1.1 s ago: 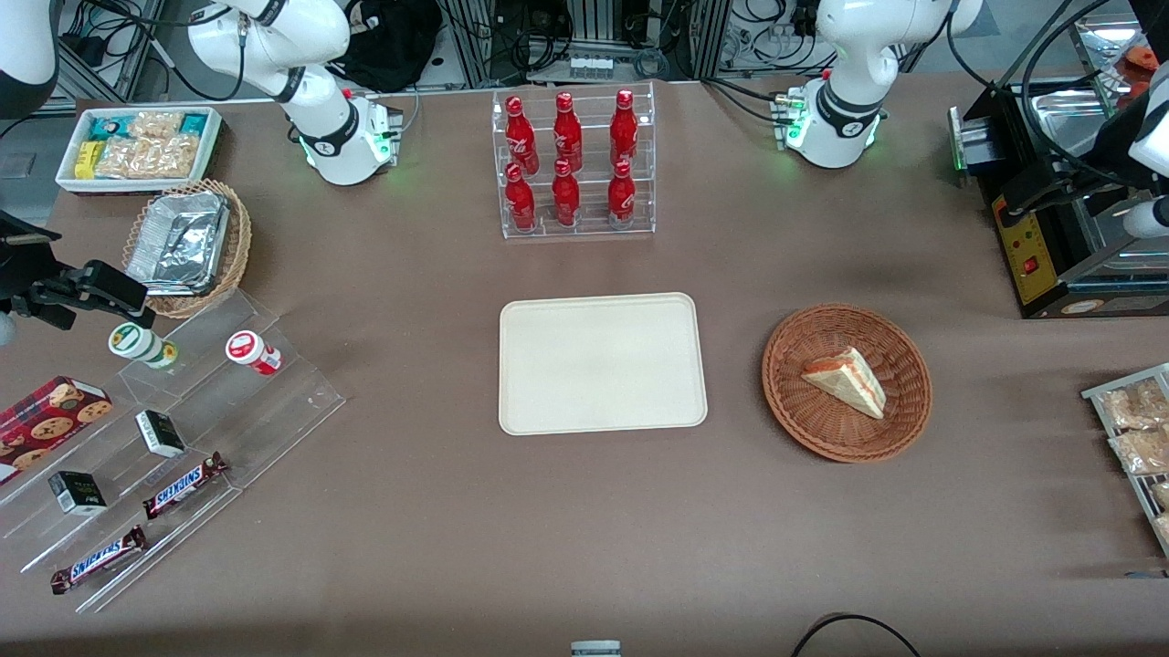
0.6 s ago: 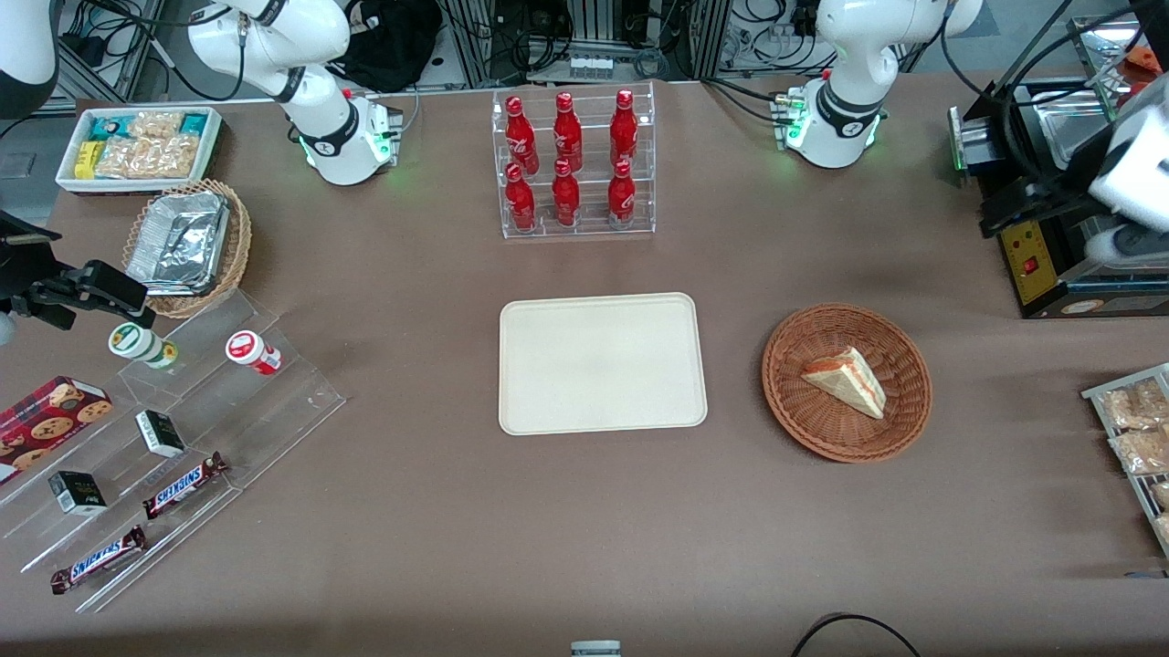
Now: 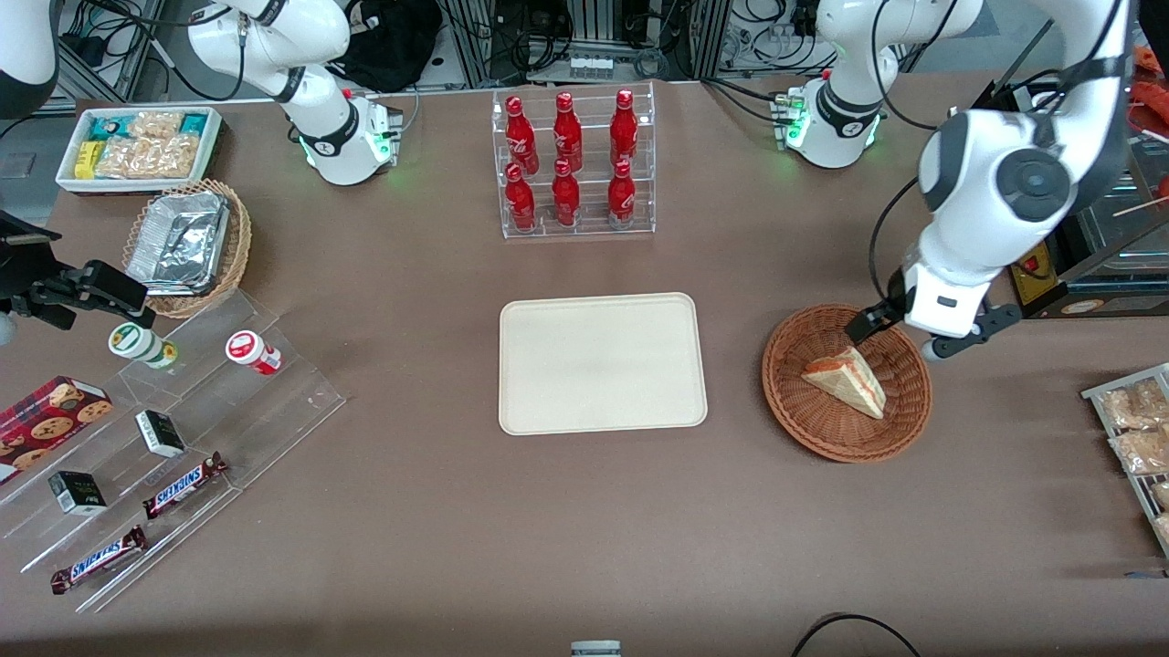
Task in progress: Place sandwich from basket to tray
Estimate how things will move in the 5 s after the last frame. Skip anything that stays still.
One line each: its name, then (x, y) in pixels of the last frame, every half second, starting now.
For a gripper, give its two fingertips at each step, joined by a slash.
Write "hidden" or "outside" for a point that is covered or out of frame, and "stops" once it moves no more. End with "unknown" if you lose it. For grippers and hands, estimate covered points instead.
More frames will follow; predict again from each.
triangular sandwich: (848, 380) (848, 380) (848, 380) (848, 380) (849, 380) (792, 336) (664, 336) (605, 342) (596, 349) stops
gripper: (857, 339)/(906, 315) (851, 354)/(879, 316) (838, 371)/(863, 333) (831, 384)/(852, 352) (843, 379)/(849, 370) (793, 321)/(802, 313) (640, 302)/(648, 299) (592, 314)/(600, 313) (587, 324)/(594, 323) (585, 328)/(601, 326) (570, 324)/(620, 317)

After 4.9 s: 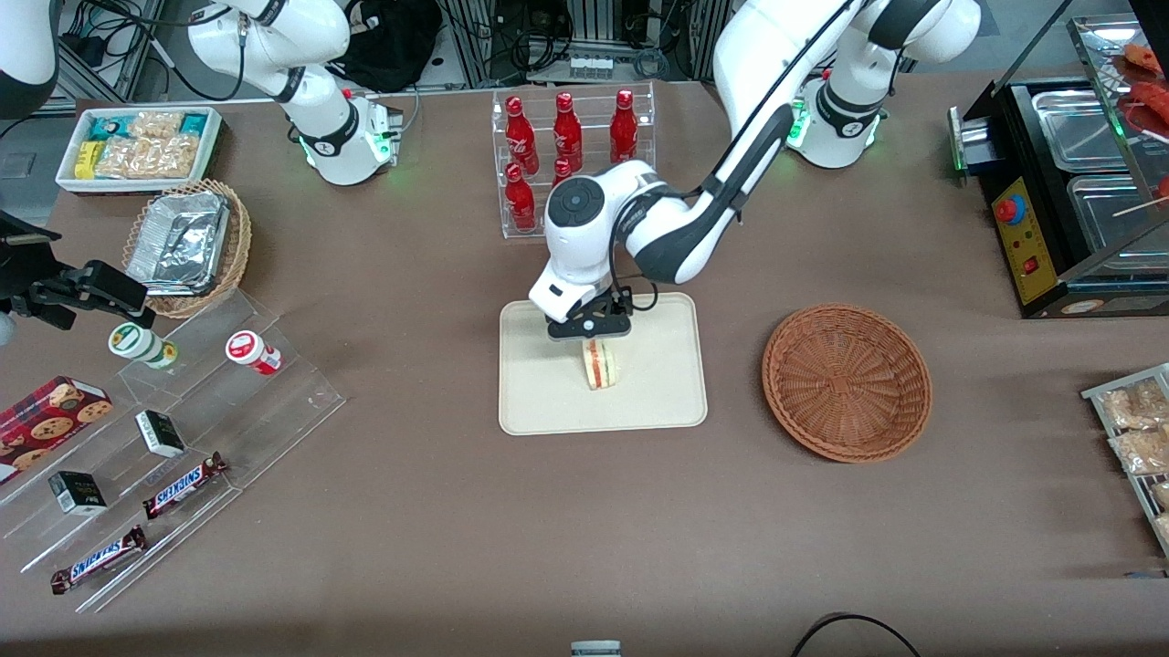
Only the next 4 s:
gripper: (569, 327)/(612, 323) (634, 307)/(690, 289) (815, 278)/(880, 252) (927, 222)/(1001, 206) (972, 206)/(1051, 196) (1003, 229)/(1086, 219) (1004, 231)/(1086, 221) (1009, 253)/(1091, 243) (1004, 255)/(1081, 247)

